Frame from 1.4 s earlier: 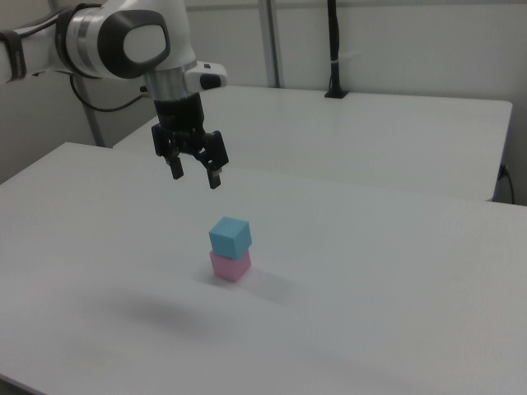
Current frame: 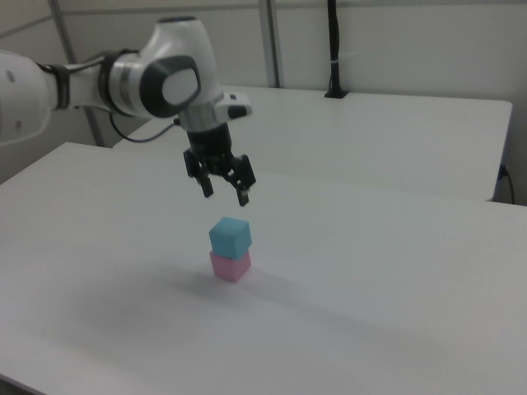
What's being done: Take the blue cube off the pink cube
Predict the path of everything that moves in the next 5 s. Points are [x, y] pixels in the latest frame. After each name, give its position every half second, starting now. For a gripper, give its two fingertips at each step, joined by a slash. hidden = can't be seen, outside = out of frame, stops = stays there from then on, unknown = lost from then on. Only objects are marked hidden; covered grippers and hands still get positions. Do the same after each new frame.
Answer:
blue cube: [231, 238] [231, 238] [243, 238] [267, 237] [293, 240] [335, 258] [364, 270] stops
gripper: [242, 203]/[209, 196] [243, 230]/[210, 223] [244, 235]/[217, 231] [249, 225]/[228, 222] [307, 238]/[283, 235] [359, 261]/[335, 259] [373, 266]/[348, 264] [377, 238]/[340, 233] [260, 173]/[226, 166] [188, 154]/[152, 149] [188, 160]/[151, 154]

